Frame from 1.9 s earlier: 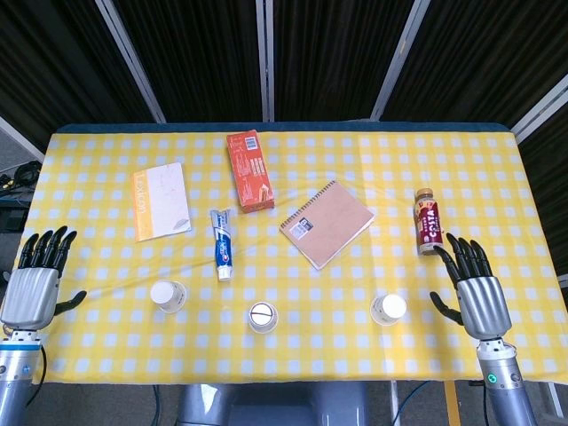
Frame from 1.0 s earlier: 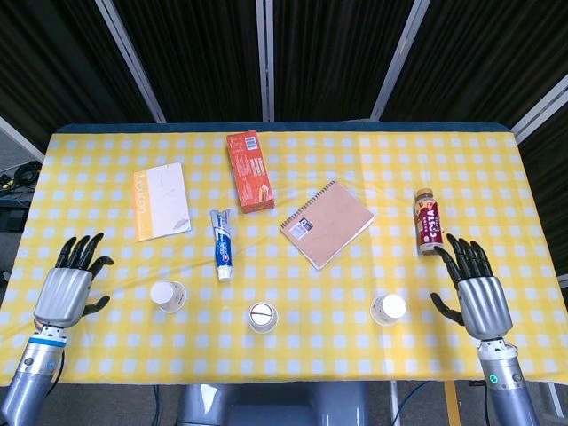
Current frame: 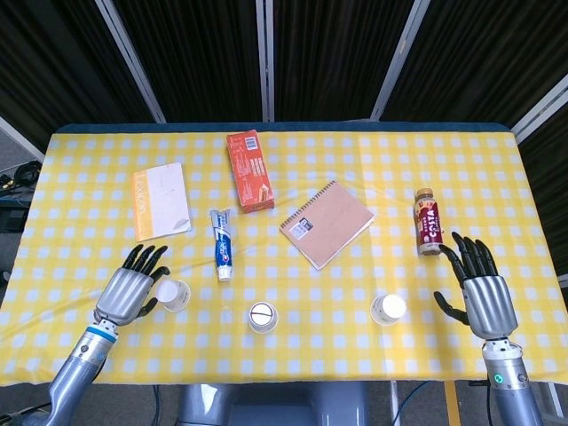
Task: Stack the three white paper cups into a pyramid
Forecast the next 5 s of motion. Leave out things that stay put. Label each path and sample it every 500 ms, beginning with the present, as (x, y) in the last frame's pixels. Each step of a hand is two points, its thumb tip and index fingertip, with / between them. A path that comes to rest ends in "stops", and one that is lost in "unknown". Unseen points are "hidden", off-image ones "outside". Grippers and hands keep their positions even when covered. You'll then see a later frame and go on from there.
white paper cup: (172, 295) (181, 299) (201, 304) (232, 310) (246, 314) (247, 319) (241, 323) stops
white paper cup with black line: (263, 317) (263, 317) (263, 317) (267, 318) (274, 322) (275, 327) stops
left robot hand: (156, 300)/(169, 272) (166, 304)/(177, 280) (186, 309)/(198, 287) (217, 314)/(232, 293) (232, 318)/(249, 296) (233, 323)/(249, 303) (225, 328)/(242, 303) (214, 328)/(237, 290) (185, 317)/(205, 268) (130, 304)/(138, 249) (129, 307)/(136, 253)
right robot hand: (436, 293)/(439, 246) (436, 293)/(440, 246) (437, 293)/(442, 245) (441, 291)/(447, 243) (443, 290)/(450, 242) (442, 291)/(449, 243) (442, 291)/(448, 243) (441, 292)/(447, 244) (438, 296)/(442, 247) (421, 321)/(413, 268) (398, 327)/(385, 282)

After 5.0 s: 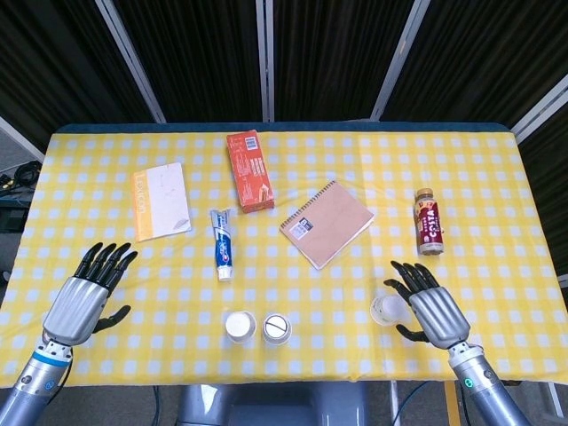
white paper cup: (389, 309) (389, 309) (387, 308) (373, 302) (336, 293) (292, 304) (263, 315) (259, 322) stops
left robot hand: (129, 307)/(136, 253) (129, 307)/(135, 252) (128, 306)/(135, 252) (126, 305)/(133, 251) (124, 304)/(129, 249) (121, 303)/(125, 247) stops
right robot hand: (398, 327)/(385, 282) (398, 323)/(387, 287) (396, 319)/(388, 291) (384, 314)/(376, 286) (349, 305)/(339, 276) (307, 314)/(292, 286) (279, 325)/(261, 297) (273, 332)/(257, 304) (272, 333)/(255, 307) (269, 336)/(252, 309) (275, 335)/(250, 296)

